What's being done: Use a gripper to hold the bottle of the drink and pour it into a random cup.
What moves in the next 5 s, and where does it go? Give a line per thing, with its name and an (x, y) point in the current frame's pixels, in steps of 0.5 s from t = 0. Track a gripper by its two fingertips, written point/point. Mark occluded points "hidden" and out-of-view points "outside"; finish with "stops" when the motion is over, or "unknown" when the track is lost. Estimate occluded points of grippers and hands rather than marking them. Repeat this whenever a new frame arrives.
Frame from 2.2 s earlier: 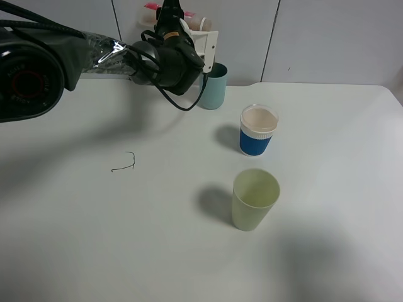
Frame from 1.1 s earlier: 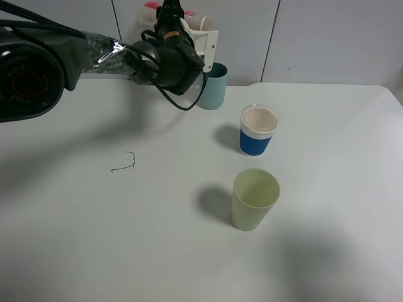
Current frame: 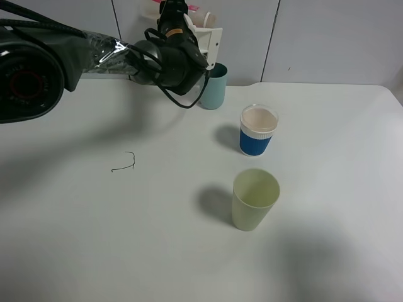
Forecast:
clear plastic drink bottle: (177, 13) (181, 11) (183, 8) (185, 4) (187, 1) (190, 1) (179, 1) (160, 1) (140, 1) (113, 17) (85, 38)
gripper: (176, 0)/(174, 25) (180, 0)/(178, 24) (182, 0)/(179, 21) (183, 0)/(180, 17) (185, 0)/(182, 13) (187, 0)/(184, 11) outside outside outside outside (97, 43)/(82, 32)

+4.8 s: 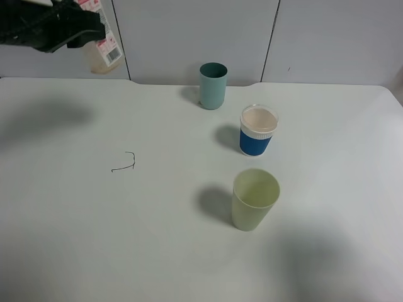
clear plastic drink bottle: (94, 28) (66, 59) (52, 77) (60, 86) (83, 107) (101, 123) (106, 127) stops
gripper: (105, 30)/(92, 21) (83, 71)/(62, 54) (75, 87)/(50, 74) (77, 106)/(58, 91) (99, 125)/(83, 112) (115, 149)/(106, 131) (117, 158)/(111, 138) (117, 160)/(113, 140) (112, 160)/(125, 136) (91, 161)/(110, 132) (61, 152)/(78, 115)

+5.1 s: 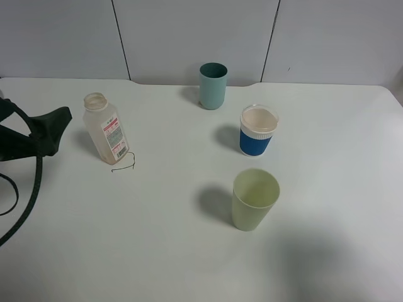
gripper: (54, 148)/(69, 109) (10, 101)/(30, 55) outside outside outside outside outside outside outside outside outside

